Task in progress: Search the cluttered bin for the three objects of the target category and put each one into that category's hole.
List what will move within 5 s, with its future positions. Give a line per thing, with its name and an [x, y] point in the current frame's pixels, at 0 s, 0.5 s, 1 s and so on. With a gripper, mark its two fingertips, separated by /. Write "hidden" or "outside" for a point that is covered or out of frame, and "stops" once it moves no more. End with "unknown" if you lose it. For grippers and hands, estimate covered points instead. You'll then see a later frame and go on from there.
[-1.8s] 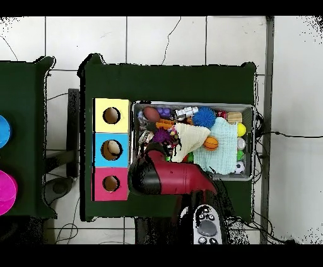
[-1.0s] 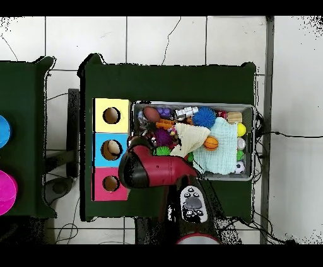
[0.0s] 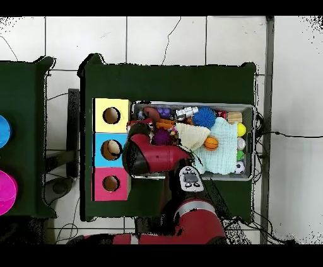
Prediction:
brown toy football: [151, 114] [152, 115] [152, 115] [152, 116] [153, 118] [153, 121] [154, 122] stops
gripper: [138, 113]/[147, 111] [140, 111]/[149, 109] [140, 112]/[150, 110] [142, 111]/[151, 111] [145, 114]/[155, 114] [148, 116]/[158, 118] [149, 121]/[158, 124] [145, 125]/[154, 127] [142, 123]/[152, 125] [140, 122]/[150, 124] [141, 121]/[150, 122]

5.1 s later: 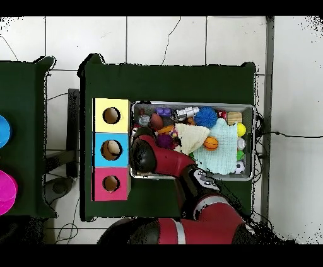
crumpled clear plastic wrapper: [144, 120] [146, 118] [146, 117] [145, 116] [143, 115] [142, 109] [138, 104] [125, 106] [112, 115] [98, 136] [104, 148]
gripper: [141, 120]/[150, 122] [142, 117]/[151, 118] [142, 112]/[146, 112] [143, 111]/[146, 111] [140, 112]/[142, 112] [141, 105]/[143, 105] [139, 98]/[141, 98] [126, 102]/[128, 101] [108, 112]/[110, 112] [96, 132]/[99, 132] [103, 143]/[105, 143]

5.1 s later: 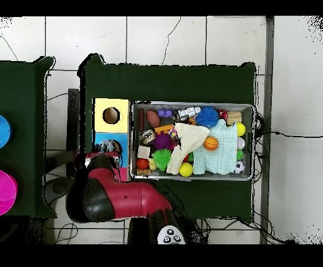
crumpled clear plastic wrapper: [105, 149] [106, 152] [104, 155] [104, 158] [103, 160] [105, 162] [106, 164] [106, 162] [107, 159] [107, 158] [106, 157]
gripper: [104, 144]/[106, 144] [105, 148]/[107, 148] [99, 151]/[101, 151] [96, 153]/[108, 153] [100, 153]/[111, 153] [108, 157]/[110, 157] [110, 162]/[110, 162] [113, 159]/[113, 159] [121, 147]/[121, 147] [120, 145]/[120, 145] [116, 148]/[116, 148]

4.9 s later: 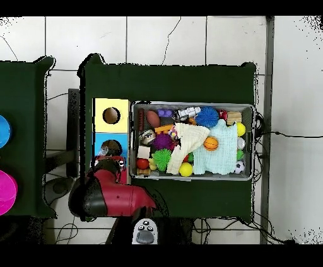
gripper: [116, 148]/[116, 148] [116, 138]/[116, 138] [116, 135]/[116, 135] [116, 145]/[116, 145] [109, 151]/[109, 151] [109, 152]/[109, 152] [113, 145]/[113, 145] [113, 146]/[113, 146] [109, 141]/[109, 141] [111, 130]/[111, 130] [107, 117]/[107, 117]

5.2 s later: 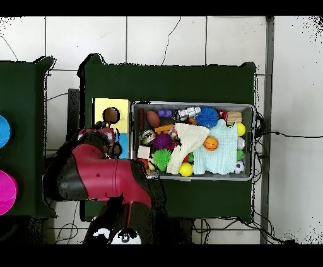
gripper: [106, 120]/[106, 120] [113, 135]/[113, 135] [120, 147]/[120, 147] [122, 164]/[122, 164] [120, 177]/[120, 177] [116, 185]/[116, 185] [112, 190]/[112, 190] [105, 192]/[105, 192] [99, 192]/[99, 192] stops

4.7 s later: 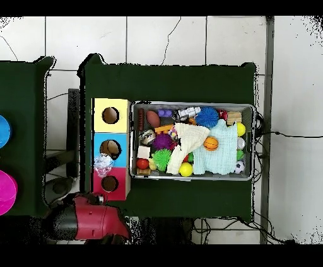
crumpled clear plastic wrapper: [103, 165] [104, 165] [105, 165] [105, 165] [105, 165] [105, 164] [103, 163] [101, 162] [102, 161] [102, 158] [101, 155]
gripper: [100, 192]/[100, 192] [95, 188]/[95, 188] [92, 177]/[92, 177] [92, 172]/[92, 172] [95, 167]/[95, 167] [100, 167]/[100, 167] [104, 168]/[104, 168] [108, 168]/[108, 168] [108, 167]/[108, 167] [108, 165]/[108, 165] [106, 157]/[106, 157]

